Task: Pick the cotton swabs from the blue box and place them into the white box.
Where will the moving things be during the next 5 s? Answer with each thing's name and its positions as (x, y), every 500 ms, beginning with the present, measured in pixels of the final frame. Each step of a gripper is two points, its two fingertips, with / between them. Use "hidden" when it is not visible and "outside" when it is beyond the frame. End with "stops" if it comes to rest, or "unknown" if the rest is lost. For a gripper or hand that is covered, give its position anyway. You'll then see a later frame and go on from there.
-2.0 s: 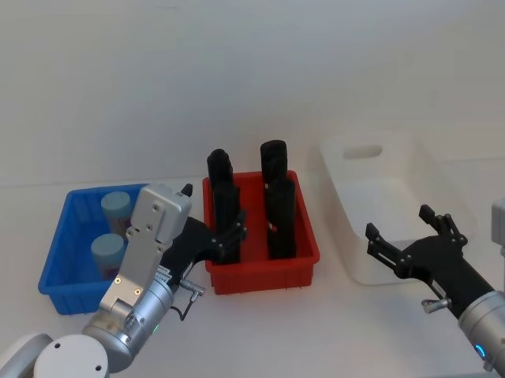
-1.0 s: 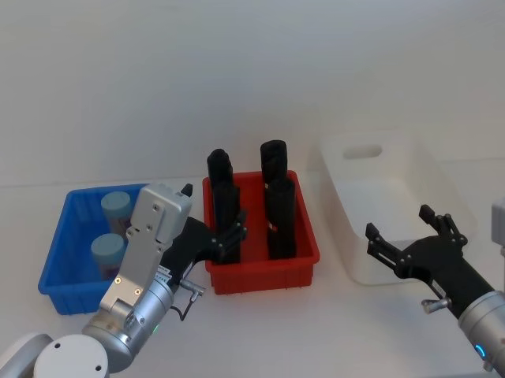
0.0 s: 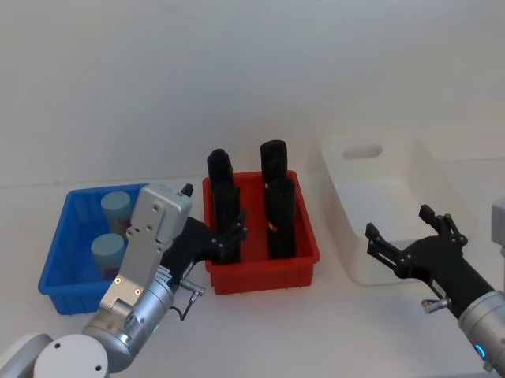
cotton swab jar with blue lid: (110, 256) (110, 256) hidden hidden (110, 256) (110, 256) (109, 256) (112, 247) (119, 225) (132, 206) (166, 199)
robot's left gripper: (189, 191)/(240, 215) (176, 188)/(226, 211) (134, 191)/(183, 208) (95, 206)/(143, 216) (83, 222)/(129, 230) (80, 234)/(126, 241) (83, 240)/(126, 247) (92, 240)/(122, 244) (96, 212)/(127, 220) (114, 176)/(144, 189) (149, 157)/(177, 175)

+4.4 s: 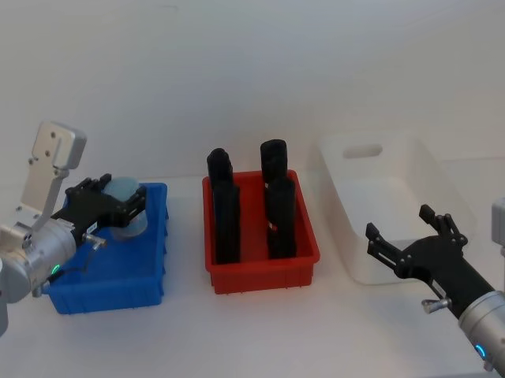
cotton swab jar with blue lid: (125, 208) (159, 200) (192, 193) (218, 189) (225, 191) stops
robot's left gripper: (108, 183)/(139, 194) (141, 159)/(170, 176) (183, 155)/(208, 176) (209, 156)/(231, 178) (216, 157)/(238, 180) stops
robot's right gripper: (370, 228)/(421, 210) (370, 228)/(421, 210) (370, 228)/(421, 210) (370, 228)/(421, 210) (350, 234)/(399, 210) (306, 240)/(351, 207) (269, 242)/(307, 201) (251, 234)/(288, 194) (232, 227)/(268, 188) (216, 226)/(251, 187) (208, 219)/(234, 189)

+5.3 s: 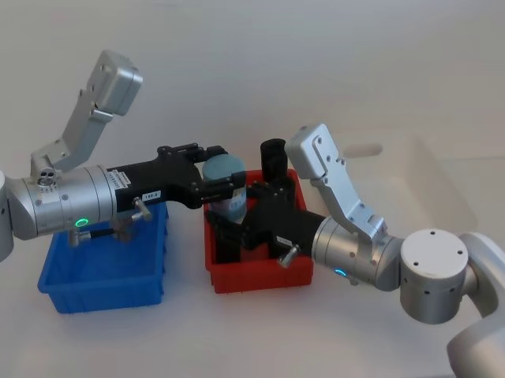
cotton swab jar with blue lid: (226, 190) (241, 185) (266, 178) (332, 168) (386, 161) (395, 170) (393, 183) (383, 199) (374, 214) (370, 220) (370, 220)
robot's right gripper: (208, 214)/(231, 189) (212, 210)/(235, 185) (243, 199)/(268, 177) (308, 182)/(336, 165) (371, 174)/(402, 163) (385, 183)/(413, 175) (368, 195)/(395, 186) (356, 203)/(391, 191) (354, 194)/(394, 180) (365, 166)/(409, 152) (376, 152)/(424, 138)

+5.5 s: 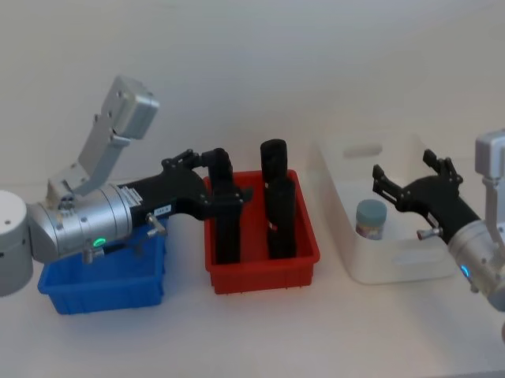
robot's left gripper: (212, 159)/(248, 193) (209, 168)/(249, 201) (204, 177)/(248, 207) (196, 185)/(244, 212) (189, 191)/(241, 215) stops
robot's right gripper: (376, 169)/(424, 154) (374, 197)/(423, 180) (370, 223)/(421, 205) (370, 228)/(421, 210) (370, 228)/(421, 210) (369, 229)/(420, 210) (357, 228)/(406, 208) (334, 219)/(378, 197) (298, 212)/(336, 187) (275, 210)/(310, 185) (261, 212)/(292, 188)

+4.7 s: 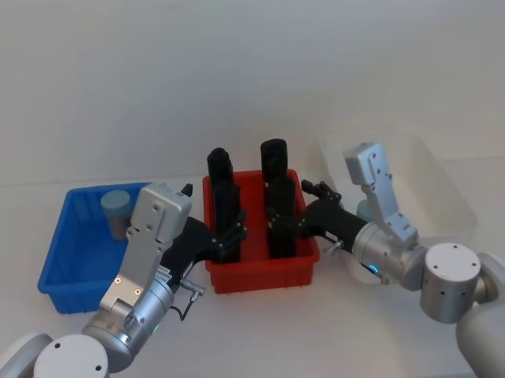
black roll of bags: (281, 219) (279, 218) (279, 217) (287, 187) (323, 164) (358, 154) (379, 174) (384, 206) (383, 221) (380, 222) (376, 223)
robot's right gripper: (268, 211)/(301, 185) (261, 210)/(286, 190) (264, 199)/(281, 186) (276, 167)/(292, 156) (309, 135)/(327, 125) (352, 128)/(372, 120) (372, 147)/(392, 140) (374, 167)/(398, 160) (365, 173)/(408, 159) (362, 171)/(409, 155) (362, 169)/(410, 153)

